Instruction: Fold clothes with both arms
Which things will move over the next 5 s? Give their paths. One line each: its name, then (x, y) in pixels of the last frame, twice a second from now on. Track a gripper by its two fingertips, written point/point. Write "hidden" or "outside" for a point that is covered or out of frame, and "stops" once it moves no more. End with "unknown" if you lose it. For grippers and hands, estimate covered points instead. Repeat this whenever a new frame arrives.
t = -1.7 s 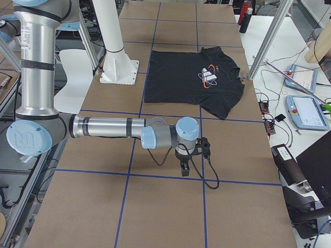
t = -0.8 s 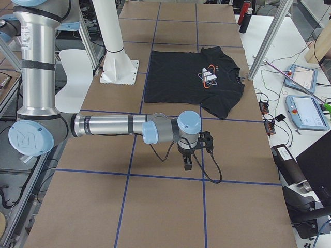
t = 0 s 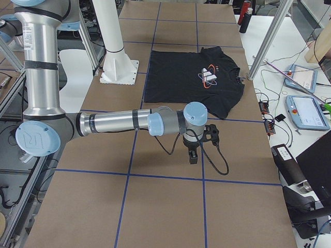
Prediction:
robot's right gripper: (189, 143)/(192, 160) (201, 131)/(206, 146) (218, 117)/(222, 129) (225, 111)/(227, 121) (224, 111)/(227, 121) (224, 114)/(225, 120) (224, 112)/(224, 112) (222, 92)/(222, 92) (219, 84)/(219, 84) (219, 84)/(219, 84) (217, 78)/(217, 85)

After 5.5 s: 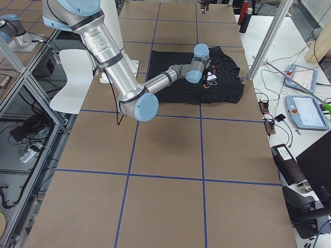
robot's left gripper: (206, 10)/(202, 13) (212, 25)/(210, 28) (214, 37)/(213, 40) (218, 42)/(218, 44) (217, 45)/(217, 47) (217, 46)/(217, 47) (217, 46)/(217, 46) (216, 41)/(216, 41) (212, 39)/(212, 39) (213, 44)/(213, 44) (216, 54)/(216, 54)
robot's right gripper: (206, 71)/(206, 83) (194, 72)/(193, 84) (191, 74)/(190, 87) (191, 75)/(190, 88) stops

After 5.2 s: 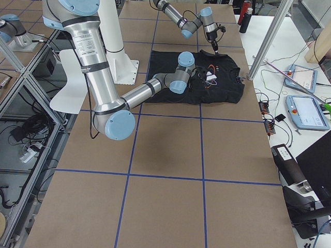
robot's left gripper: (216, 55)/(216, 56) (213, 52)/(214, 54) (202, 44)/(202, 44) (195, 40)/(196, 40) (194, 39)/(195, 39) (194, 38)/(195, 38) (193, 38)/(194, 38) (176, 37)/(179, 37) (159, 42)/(162, 43) (149, 47)/(152, 50) (147, 50)/(150, 53)
robot's right gripper: (192, 78)/(191, 90) (192, 77)/(189, 89) (182, 82)/(177, 92) (164, 92)/(157, 101) (151, 96)/(144, 104) (148, 98)/(145, 103) (146, 101)/(146, 101) (142, 100)/(142, 100) (139, 98)/(139, 98) stops

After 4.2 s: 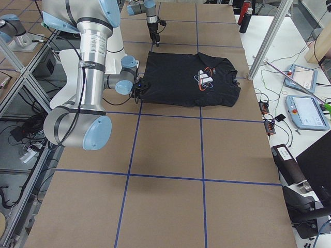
black printed T-shirt: (190, 79) (190, 79) (190, 79) (190, 79) (189, 78) (187, 78) (182, 76) (182, 76) (187, 76) (193, 77) (199, 77)
robot's left gripper: (154, 45)/(157, 47) (147, 49)/(150, 52) (147, 50)/(150, 53) (148, 51)/(149, 53) (149, 50)/(149, 50) (148, 43)/(148, 43) (142, 39)/(142, 39) (144, 39)/(144, 39) (160, 37)/(160, 37) (182, 35)/(182, 35) (197, 35)/(197, 35)
robot's right gripper: (139, 98)/(139, 98) (139, 98)/(139, 98) (139, 98)/(139, 98) (139, 98)/(139, 98) (139, 98)/(139, 99) (137, 96)/(137, 96) (134, 94)/(134, 95) (137, 92)/(137, 92) (153, 91)/(153, 91) (175, 88)/(175, 88) (192, 91)/(192, 91)

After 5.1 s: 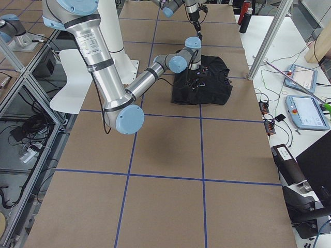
robot's left gripper: (199, 35)/(199, 35) (206, 39)/(206, 39) (210, 42)/(210, 42) (211, 44)/(211, 44) (212, 44)/(212, 44) (213, 44)/(214, 45) (213, 43)/(214, 44) stops
robot's right gripper: (194, 91)/(194, 91) (206, 93)/(206, 93) (213, 98)/(213, 98) (215, 101)/(215, 101) (218, 102)/(218, 102) (221, 101)/(218, 103) (223, 91)/(215, 98) (201, 88)/(192, 96) (185, 93)/(177, 100) (182, 96)/(175, 102) (181, 98)/(176, 102)

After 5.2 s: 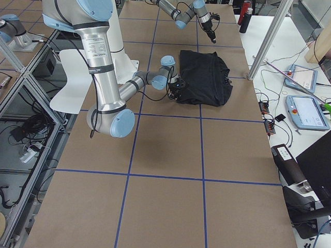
black printed T-shirt: (204, 79) (204, 79) (204, 79) (204, 79) (204, 79) (204, 79) (204, 79) (200, 80) (195, 81) (187, 83) (175, 84)
robot's left gripper: (213, 41)/(214, 42) (212, 41)/(214, 42) (212, 41)/(214, 42) (212, 41)/(214, 42) (212, 41)/(214, 42) (212, 40)/(214, 42) (212, 40)/(213, 41) (212, 40)/(213, 41) (210, 39)/(212, 39) (206, 38)/(207, 38) (202, 37)/(204, 37)
robot's right gripper: (179, 99)/(177, 101) (178, 99)/(178, 99) (177, 99)/(177, 99) (180, 99)/(178, 100) (182, 97)/(176, 103) (182, 99)/(177, 103) (180, 100)/(179, 101) (178, 99)/(178, 99) (169, 96)/(169, 96) (145, 88)/(145, 88) (121, 84)/(121, 84)

